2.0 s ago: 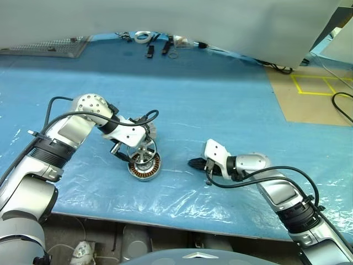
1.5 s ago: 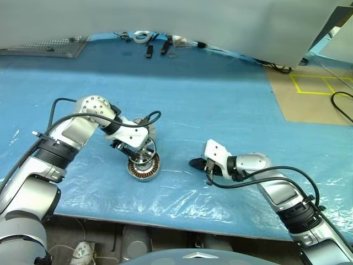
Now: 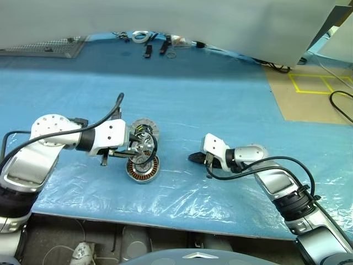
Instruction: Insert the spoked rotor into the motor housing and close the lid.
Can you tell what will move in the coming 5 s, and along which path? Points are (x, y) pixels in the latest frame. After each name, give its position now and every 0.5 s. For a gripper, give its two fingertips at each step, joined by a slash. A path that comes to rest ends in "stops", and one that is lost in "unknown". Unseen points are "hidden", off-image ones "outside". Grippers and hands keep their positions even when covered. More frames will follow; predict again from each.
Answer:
spoked rotor: (142, 147) (139, 152) (136, 157) (135, 160) (136, 163) (137, 162) (140, 160) stops
left gripper: (142, 140)/(140, 154) (137, 146)/(137, 159) (133, 151)/(135, 163) (131, 155)/(134, 166) (132, 157)/(134, 168) (134, 156)/(136, 168) (132, 147)/(135, 166) (132, 137)/(138, 157) (132, 142)/(138, 161) (136, 145)/(137, 167) (140, 148)/(137, 170)
right gripper: (188, 157)/(188, 159) (184, 151)/(184, 153) (180, 146)/(179, 148) stops

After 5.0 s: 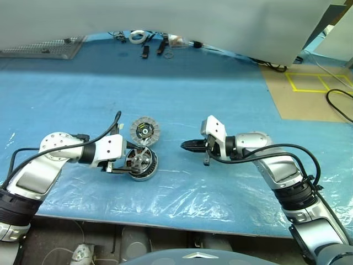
spoked rotor: (140, 161) (140, 160) (142, 155) (149, 157) (143, 148) (132, 144) (126, 144) (125, 145) (130, 144) (133, 143) (134, 142)
motor housing with copper coils: (142, 165) (142, 165) (145, 160) (153, 162) stops
left gripper: (140, 148)/(137, 170) (145, 149)/(137, 170) (145, 149)/(140, 163) (149, 149)/(145, 165) (140, 141)/(141, 155) (127, 137)/(133, 149) (121, 139)/(128, 149) (120, 140)/(127, 149) (125, 138)/(132, 149) (129, 137)/(135, 148) (129, 137)/(136, 147)
right gripper: (181, 145)/(181, 147) (183, 146)/(183, 149) (184, 147)/(184, 149) (183, 146)/(183, 149) (182, 140)/(182, 142) (157, 149)/(157, 151) (153, 153)/(153, 155) (147, 154)/(147, 156) (145, 154)/(145, 157) (145, 151)/(145, 153) (146, 156)/(146, 158)

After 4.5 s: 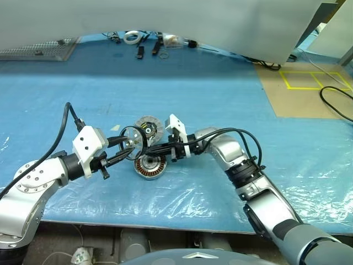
spoked rotor: (133, 143) (134, 142) (135, 141) (136, 141) (137, 141) (137, 139) (137, 139) (138, 140) (138, 139) (138, 137) (139, 136)
left gripper: (129, 137)/(135, 148) (129, 137)/(136, 147) (130, 136)/(137, 146) (131, 136)/(138, 146) (132, 135)/(139, 145) (133, 134)/(140, 144) (133, 133)/(140, 143) (133, 134)/(140, 144) (133, 133)/(140, 143) (133, 132)/(140, 142) (134, 130)/(141, 140)
right gripper: (145, 151)/(145, 153) (146, 156)/(146, 158) (147, 160)/(147, 163) (147, 161)/(148, 163) (147, 159)/(148, 161) (149, 157)/(150, 159) (150, 157)/(151, 159) (146, 160)/(146, 162) (146, 161)/(147, 163) (148, 162)/(148, 165) (151, 164)/(151, 166)

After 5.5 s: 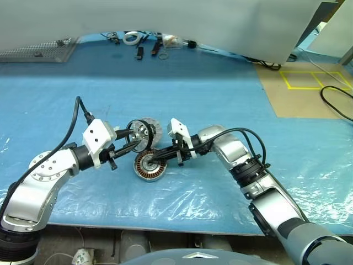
spoked rotor: (139, 136) (146, 153) (146, 162) (151, 161) (151, 155) (151, 154) (151, 154) (152, 155) stops
motor housing with copper coils: (150, 165) (151, 164) (151, 164) (154, 160) (154, 159) (154, 158) (154, 158) (154, 158) (154, 158) (152, 159) (151, 159)
round silver motor lid: (148, 132) (148, 131) (148, 131) (145, 130) (141, 130) (141, 130) (141, 130) (140, 130) (140, 130) (138, 130) (137, 130)
left gripper: (134, 131)/(141, 141) (141, 146)/(143, 160) (142, 155)/(144, 168) (148, 154)/(149, 168) (148, 148)/(148, 162) (148, 147)/(148, 161) (147, 147)/(148, 161) (139, 144)/(144, 160) (131, 142)/(139, 160) (127, 154)/(137, 172) (124, 160)/(136, 178)
right gripper: (151, 157)/(151, 160) (184, 151)/(183, 153) (186, 153)/(186, 155) (187, 154)/(187, 156) (188, 155)/(188, 157) (187, 157)/(187, 159) (186, 157)/(187, 159) (183, 151)/(183, 154) (179, 146)/(180, 148) (171, 153)/(174, 157) (163, 148)/(176, 164)

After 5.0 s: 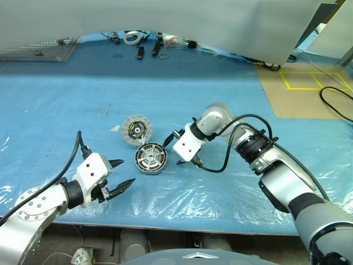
spoked rotor: (151, 157) (151, 157) (151, 157) (151, 155) (157, 151) (168, 157) (159, 163) (159, 163) (159, 159) stops
motor housing with copper coils: (151, 159) (151, 159) (151, 159) (151, 157) (158, 154) (169, 160) (160, 165) (159, 165) (159, 161) stops
round silver motor lid: (137, 130) (137, 130) (137, 130) (143, 126) (153, 123) (168, 129) (161, 132) (161, 132) (157, 129) stops
left gripper: (124, 161)/(136, 178) (131, 158)/(141, 176) (133, 156)/(143, 174) (135, 155)/(145, 173) (136, 152)/(146, 170) (141, 148)/(150, 166) (141, 151)/(151, 169) (141, 149)/(150, 167) (137, 146)/(146, 164) (127, 140)/(137, 157) (126, 137)/(136, 154)
right gripper: (163, 147)/(176, 164) (156, 154)/(173, 168) (156, 158)/(172, 168) (159, 152)/(170, 165) (165, 146)/(173, 162) (173, 150)/(181, 168) (162, 155)/(171, 176) (162, 155)/(172, 178) (168, 143)/(174, 164) (167, 106)/(170, 117) (166, 109)/(176, 113)

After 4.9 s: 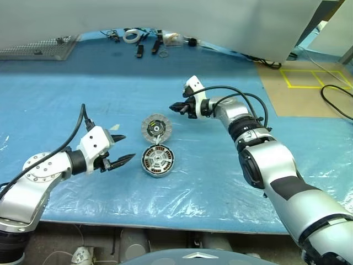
round silver motor lid: (156, 129) (152, 132) (153, 135) (154, 149) (158, 156) (157, 159) (157, 159) (158, 160) (157, 160) stops
left gripper: (126, 137)/(136, 154) (125, 137)/(135, 154) (128, 136)/(137, 153) (128, 135)/(138, 152) (124, 134)/(134, 152) (129, 139)/(138, 157) (129, 144)/(138, 162) (128, 155)/(136, 173) (126, 148)/(135, 167) (126, 146)/(135, 164) (125, 145)/(134, 163)
right gripper: (169, 107)/(180, 113) (154, 115)/(159, 114) (157, 123)/(158, 125) (160, 146)/(160, 148) (169, 161)/(169, 163) (167, 156)/(168, 158) (161, 147)/(162, 163) (153, 146)/(154, 168) (153, 149)/(153, 169) (151, 149)/(151, 169) (150, 149)/(149, 168)

